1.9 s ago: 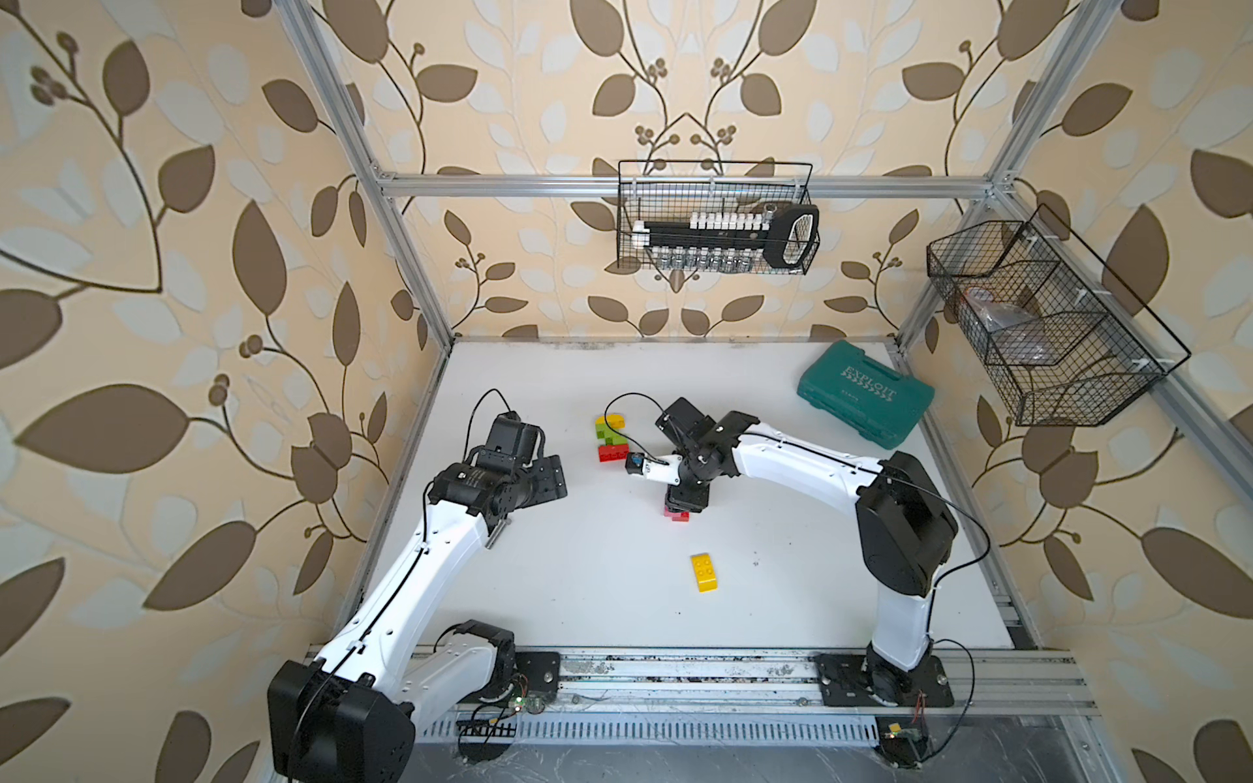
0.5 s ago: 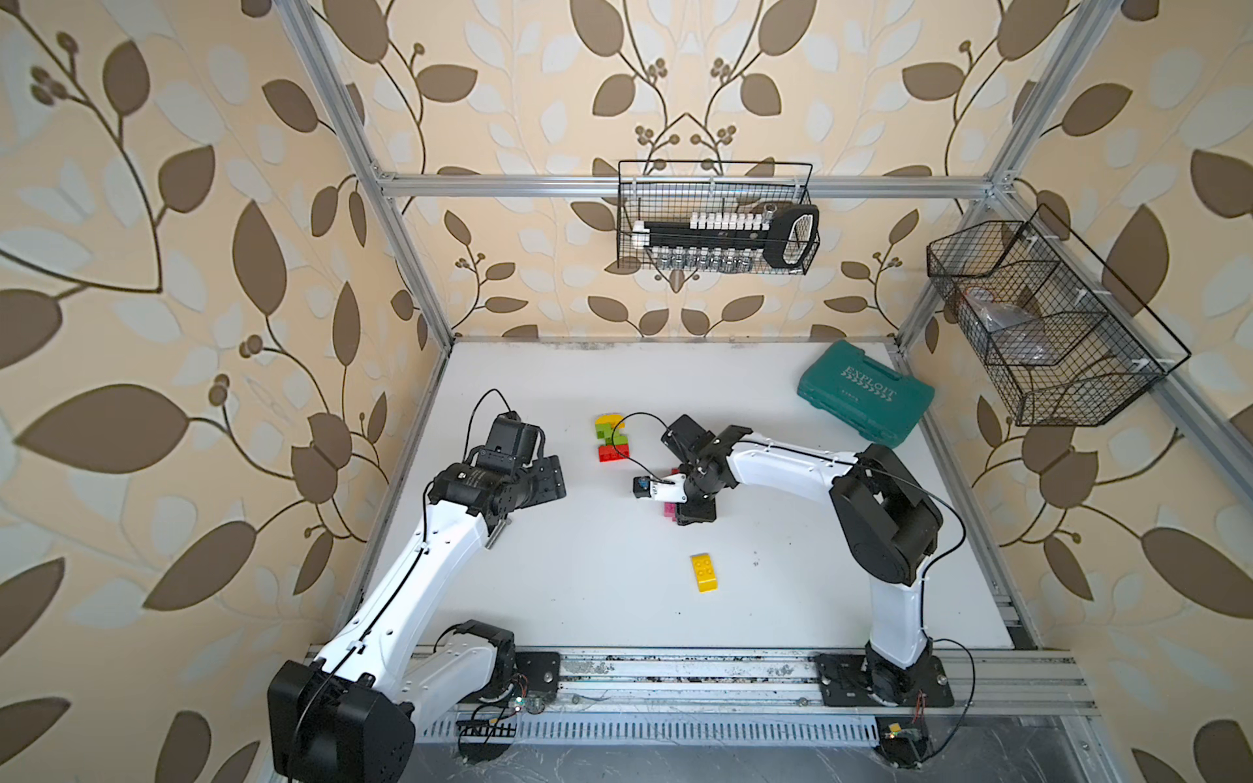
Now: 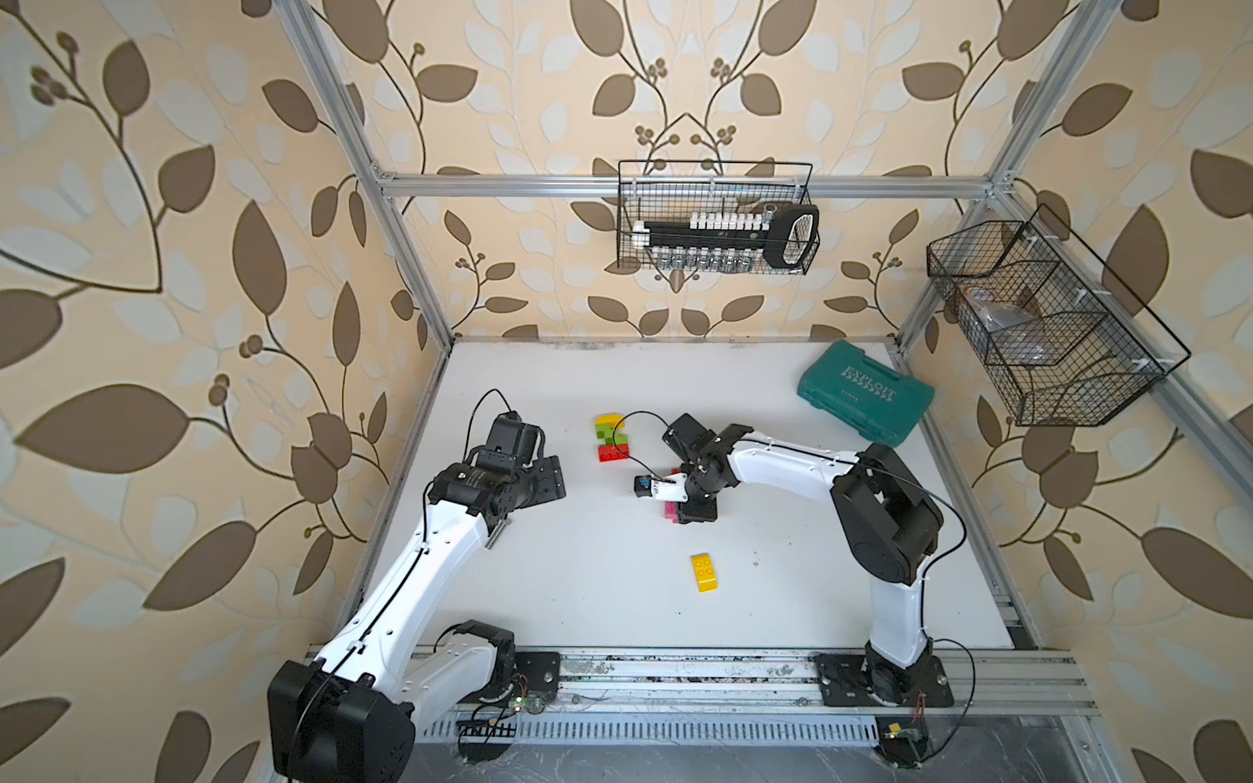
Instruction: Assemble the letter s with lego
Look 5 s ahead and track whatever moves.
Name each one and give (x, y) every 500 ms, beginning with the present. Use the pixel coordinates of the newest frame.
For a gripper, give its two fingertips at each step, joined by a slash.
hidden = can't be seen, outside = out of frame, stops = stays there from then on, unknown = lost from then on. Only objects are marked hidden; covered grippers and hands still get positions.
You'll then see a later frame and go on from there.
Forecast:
pink lego brick: (673, 509) (679, 446) (681, 464) stops
robot's left gripper: (517, 489)/(558, 478) (517, 489)/(558, 478) (517, 489)/(558, 478) (517, 489)/(558, 478) (548, 488)/(587, 479) stops
robot's right gripper: (682, 519)/(681, 506) (686, 456)/(686, 443) (691, 473)/(690, 461) stops

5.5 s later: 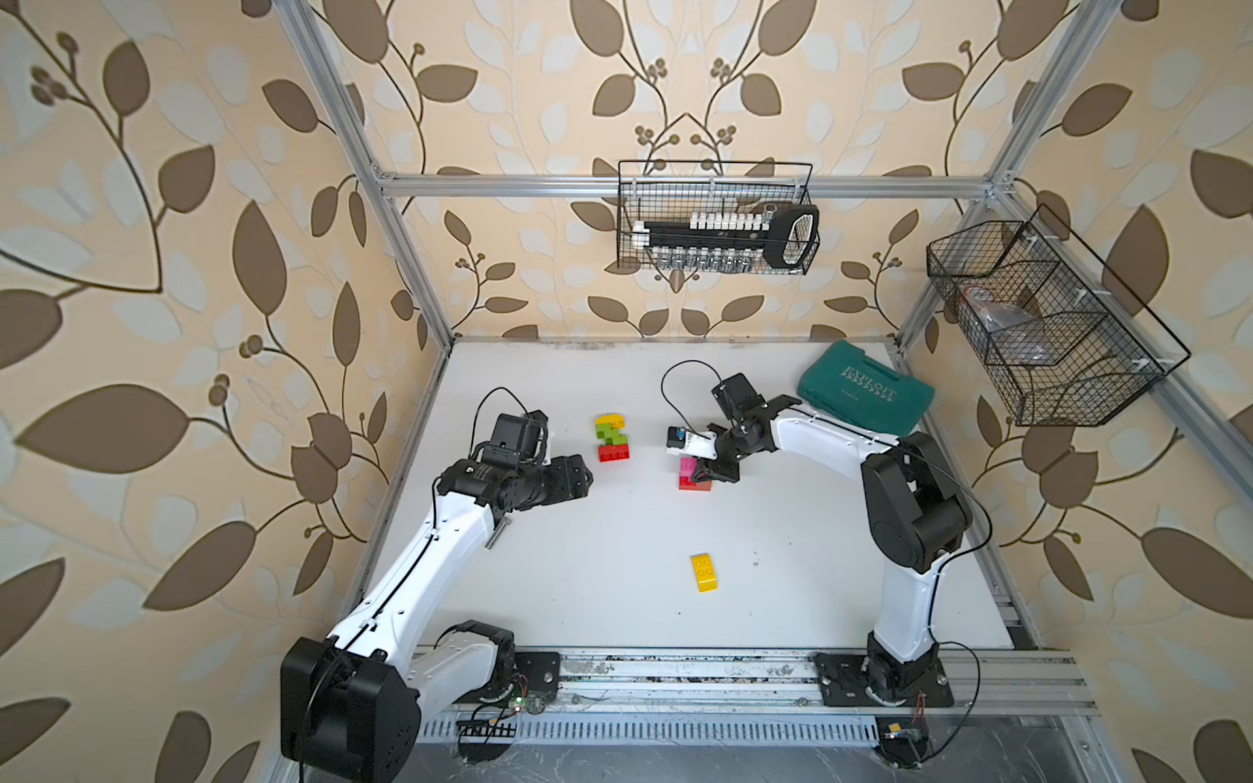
robot's right gripper: (693, 477)/(694, 465) (696, 478)/(696, 467) (694, 477)/(696, 456) (718, 480)/(733, 453) (705, 589)/(725, 564) (708, 579)/(735, 559) (705, 607)/(732, 580) (697, 590)/(726, 568) (699, 589)/(718, 574) (701, 583)/(717, 571) (706, 580)/(716, 571)

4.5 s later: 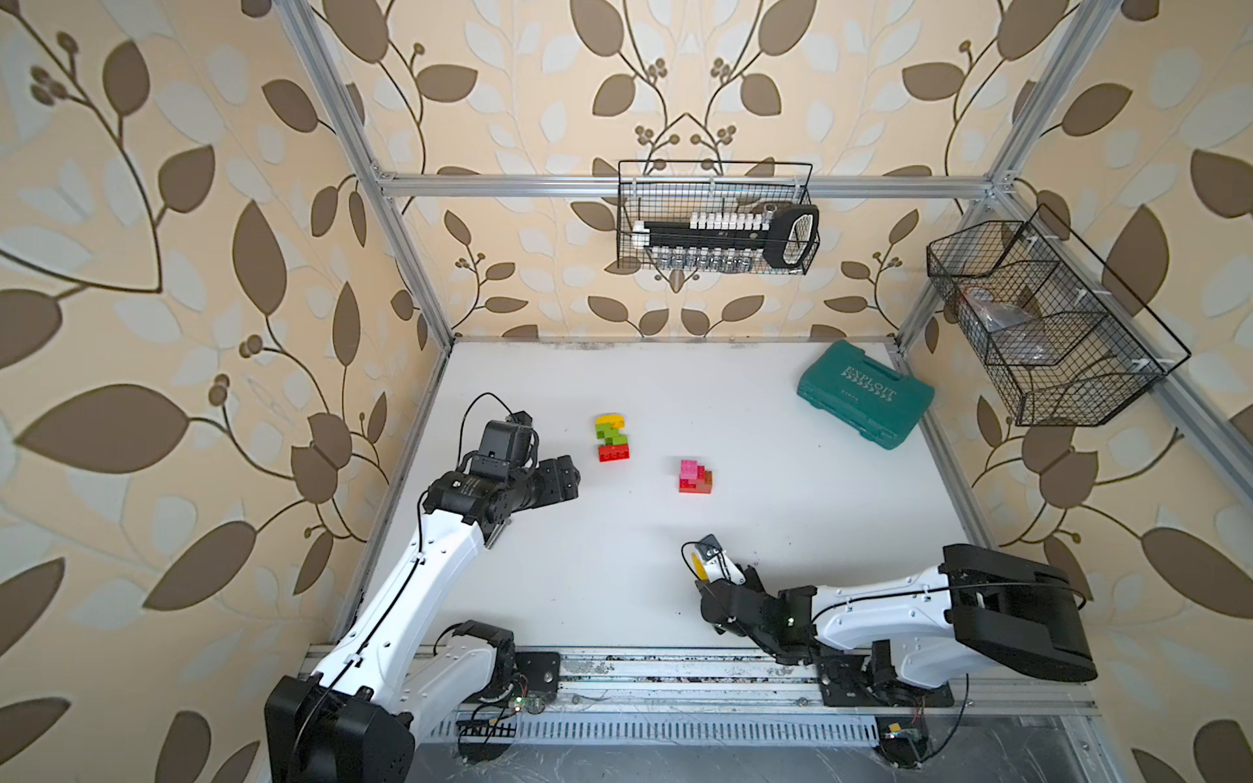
yellow lego brick: (701, 568) (704, 547) (721, 494) (724, 459) (708, 460) (705, 462) stops
robot's left gripper: (535, 487)/(577, 477) (534, 487)/(577, 476) (595, 477)/(623, 463) (648, 495)/(671, 475) (657, 483)/(677, 463) (665, 484)/(683, 462) (671, 481)/(688, 459) stops
robot's right gripper: (701, 583)/(717, 571) (706, 580)/(716, 571) (736, 484)/(744, 472) (721, 468)/(723, 456) (714, 465)/(715, 454) (712, 469)/(712, 458) stops

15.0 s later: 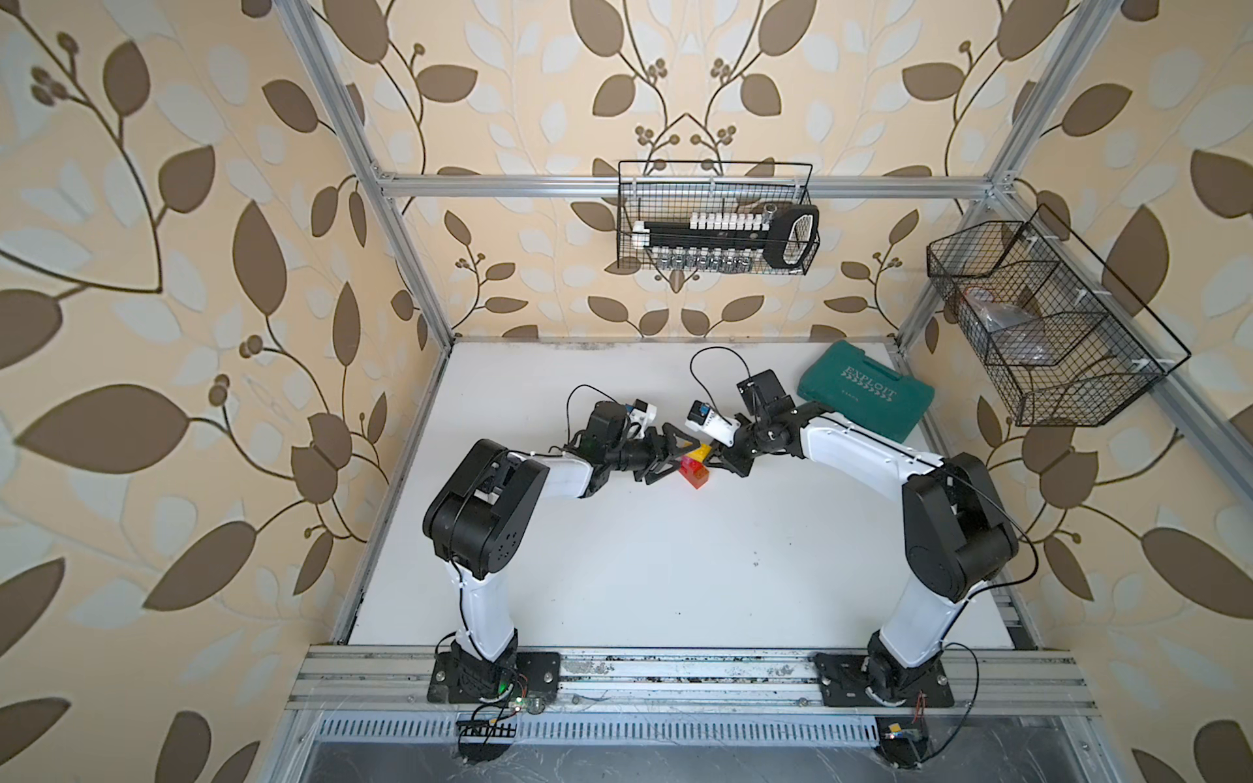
pink lego brick: (691, 460) (691, 458) (686, 457) (673, 476) stops
red and orange lego piece: (695, 474) (695, 471) (692, 473) (677, 484) (677, 484) (677, 484) (677, 487) (677, 492) stops
yellow lego brick: (701, 454) (711, 441) (714, 434) (698, 452) (703, 444) (702, 455) (698, 469) (699, 470) (699, 464) (697, 463) (685, 476)
robot's left gripper: (681, 463)/(699, 444) (672, 457)/(692, 437) (625, 455)/(651, 436) (598, 473)/(626, 453) (598, 478)/(626, 457) (598, 479)/(627, 458) (598, 479)/(626, 459) (598, 479)/(627, 459) (603, 477)/(630, 457) (638, 477)/(659, 457) (651, 479)/(669, 459)
robot's right gripper: (706, 460)/(710, 451) (720, 445)/(726, 436) (722, 440)/(726, 432) (706, 461)/(707, 451) (715, 444)/(717, 434) (709, 462)/(712, 454) (704, 475)/(706, 466) (710, 491)/(712, 482) (727, 462)/(731, 452) (708, 472)/(709, 461) (698, 483)/(697, 472)

